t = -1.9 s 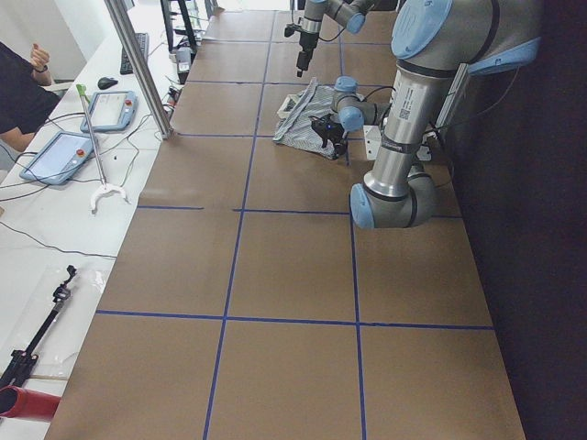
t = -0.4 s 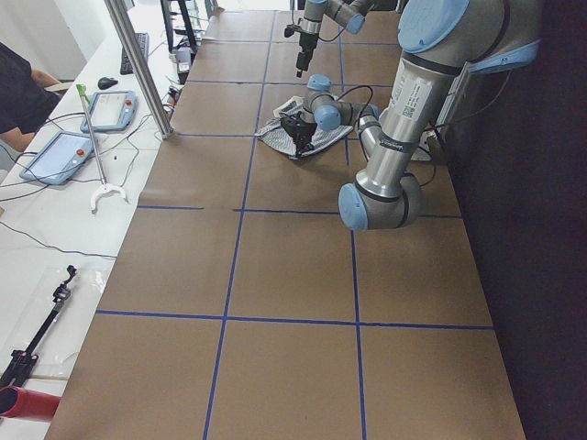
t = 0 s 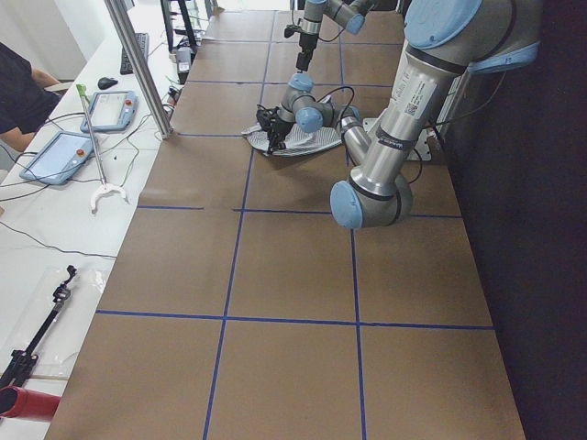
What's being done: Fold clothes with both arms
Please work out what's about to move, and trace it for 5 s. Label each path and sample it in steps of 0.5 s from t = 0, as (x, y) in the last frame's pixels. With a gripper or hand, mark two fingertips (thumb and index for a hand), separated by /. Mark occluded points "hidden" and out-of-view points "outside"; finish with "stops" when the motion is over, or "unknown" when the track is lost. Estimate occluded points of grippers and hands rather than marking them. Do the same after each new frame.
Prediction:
striped shirt: (294, 134) (286, 137) (280, 140) (275, 140) stops
robot's left gripper: (269, 154)/(269, 154) (236, 150)/(236, 150) (222, 154)/(222, 154) (212, 155)/(212, 145) (214, 152)/(215, 133) (224, 155)/(228, 138) (239, 159)/(244, 141) (245, 159)/(250, 141) stops
robot's right gripper: (299, 79)/(305, 73) (299, 79)/(305, 73) (300, 80)/(306, 74) (301, 81)/(306, 75) (297, 88)/(302, 81) (296, 100)/(300, 90) (303, 117)/(303, 104) (309, 128)/(308, 114) stops

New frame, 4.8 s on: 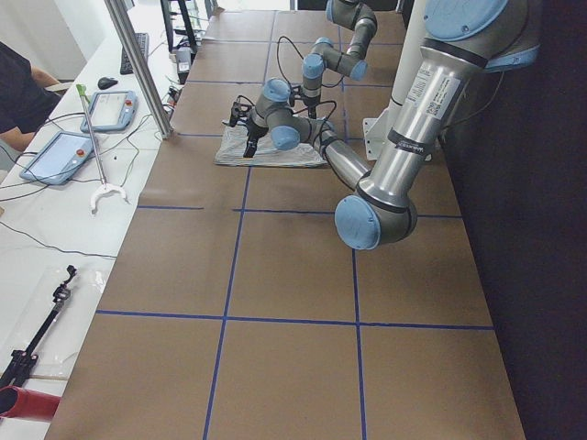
robot's right gripper: (312, 127)/(310, 112) (313, 126)/(311, 111) (313, 122)/(311, 106) (311, 107)/(309, 91) (301, 107)/(298, 92) (297, 123)/(294, 107) (299, 125)/(296, 110) (300, 124)/(297, 108) (301, 121)/(298, 105) (300, 120)/(297, 103) (293, 100)/(290, 85)

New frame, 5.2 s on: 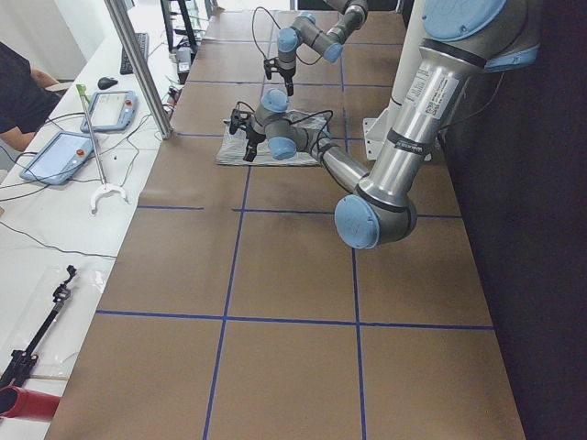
person's hand: outside outside outside outside outside outside (81, 74)/(84, 71) (63, 72)/(66, 68) (44, 69)/(47, 65) (36, 68)/(40, 64) (36, 68)/(39, 64)
robot's left gripper: (246, 160)/(248, 140) (246, 159)/(249, 139) (246, 159)/(249, 139) (246, 159)/(249, 139) (245, 159)/(248, 139) (245, 157)/(248, 137) (247, 156)/(250, 136) (286, 157)/(280, 139) (329, 159)/(318, 145) (331, 163)/(319, 151) (327, 164)/(315, 152)
robot's right gripper: (290, 97)/(286, 81) (267, 110)/(264, 94) (258, 121)/(255, 105) (262, 124)/(259, 109) (261, 122)/(258, 107) (250, 105)/(246, 90) (244, 99)/(240, 84) (257, 99)/(256, 87) (268, 97)/(268, 85) stops

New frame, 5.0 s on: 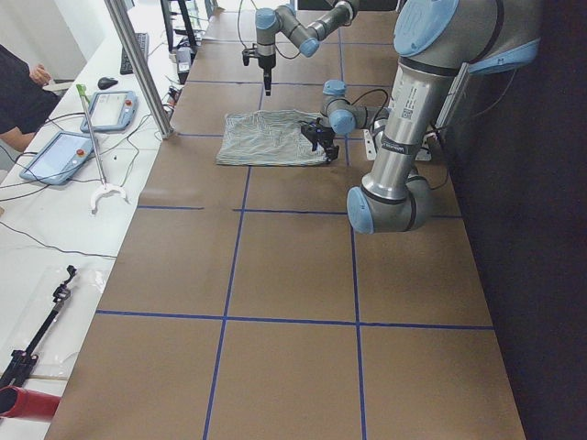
person's hand: (36, 68)/(39, 64) (34, 68)/(36, 65) (33, 69)/(33, 65) (31, 70)/(31, 66) (32, 69)/(34, 65) (33, 69)/(36, 65) (33, 70)/(36, 66) (32, 70)/(36, 67) (31, 71)/(34, 67) (18, 57)/(19, 51) (3, 42)/(2, 34)
robot's right gripper: (269, 97)/(269, 86) (269, 97)/(269, 86) (269, 97)/(269, 86) (269, 97)/(269, 86) (269, 97)/(269, 86) (269, 97)/(269, 86) (269, 97)/(269, 86) (282, 104)/(285, 94) (308, 120)/(318, 111) (317, 127)/(330, 118) (317, 129)/(330, 120)

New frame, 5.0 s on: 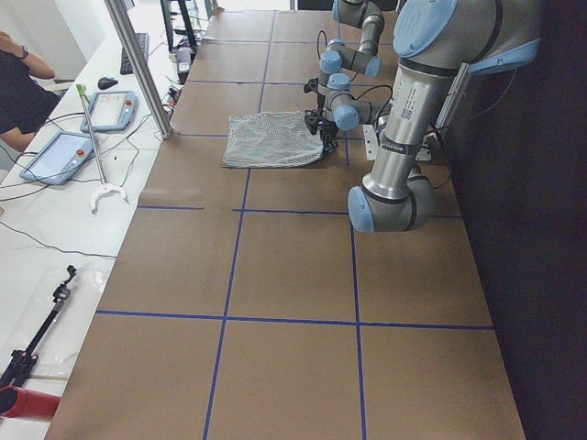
striped shirt: (275, 140) (275, 140) (276, 140) (278, 139) (279, 139) (278, 139) (277, 140) (274, 140) (268, 139) (262, 138) (261, 138)
robot's left gripper: (325, 154)/(325, 153) (325, 153)/(325, 152) (325, 152)/(325, 151) (326, 151)/(325, 150) (330, 147)/(329, 147) (333, 147)/(332, 146) (319, 144)/(319, 143) (315, 147)/(315, 146) (296, 145)/(295, 143) (246, 153)/(244, 148) (234, 161)/(227, 144)
robot's right gripper: (317, 129)/(330, 120) (318, 130)/(330, 121) (323, 128)/(325, 126) (324, 125)/(324, 125) (326, 123)/(327, 122) (328, 122)/(328, 122) (309, 119)/(310, 118) (300, 122)/(301, 122) (290, 120)/(291, 120) (248, 117)/(251, 116) (226, 112)/(239, 107)

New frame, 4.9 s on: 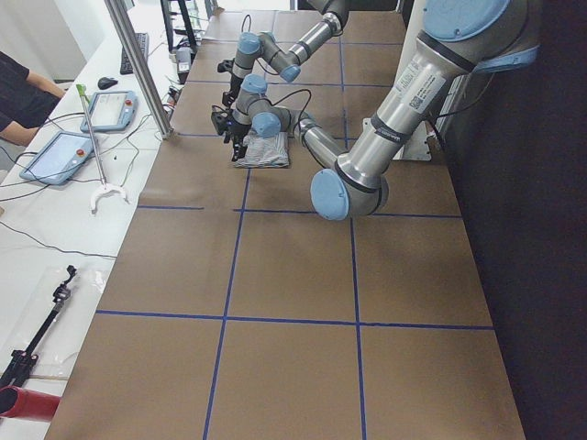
robot's left gripper: (234, 161)/(227, 145) (236, 159)/(229, 142) (229, 162)/(226, 142) (204, 193)/(210, 172) (188, 252)/(206, 230) (216, 295)/(234, 267) (233, 314)/(246, 284) (239, 322)/(251, 291) (242, 323)/(253, 291) stops
robot's right gripper: (229, 113)/(239, 109) (229, 111)/(240, 103) (231, 90)/(239, 79) (242, 43)/(244, 32) (268, 7)/outside outside (291, 2)/outside (292, 4)/outside (286, 10)/(286, 3) stops

